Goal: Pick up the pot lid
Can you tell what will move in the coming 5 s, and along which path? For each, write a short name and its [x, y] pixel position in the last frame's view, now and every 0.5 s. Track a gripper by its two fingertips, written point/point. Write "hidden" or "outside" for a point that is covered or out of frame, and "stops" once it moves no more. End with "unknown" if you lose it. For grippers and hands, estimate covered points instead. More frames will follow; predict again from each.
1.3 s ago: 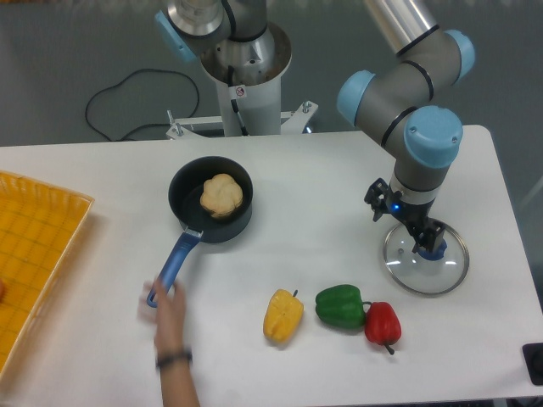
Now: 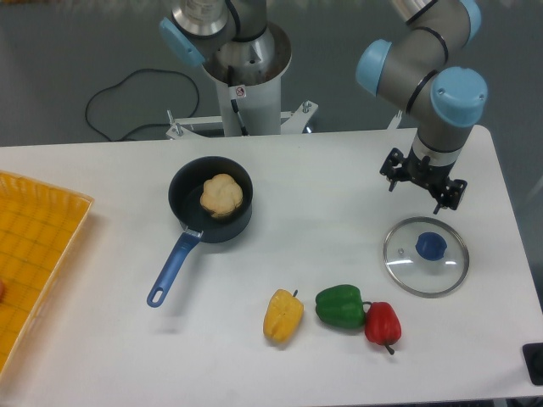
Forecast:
glass pot lid with blue knob: [426, 256] [426, 256] [426, 256] [426, 256] [426, 256] [426, 256] [426, 256] [423, 255] [426, 250] [433, 243] [438, 238]
gripper: [437, 208]/[396, 188] [438, 215]/[395, 200] [450, 213]/[404, 216] [457, 231]/[413, 237] [459, 243]/[415, 250] [454, 244]/[411, 250] [449, 247]/[408, 252] [444, 249]/[413, 252] [446, 245]/[418, 248] [454, 236]/[424, 239] [460, 233]/[429, 231]

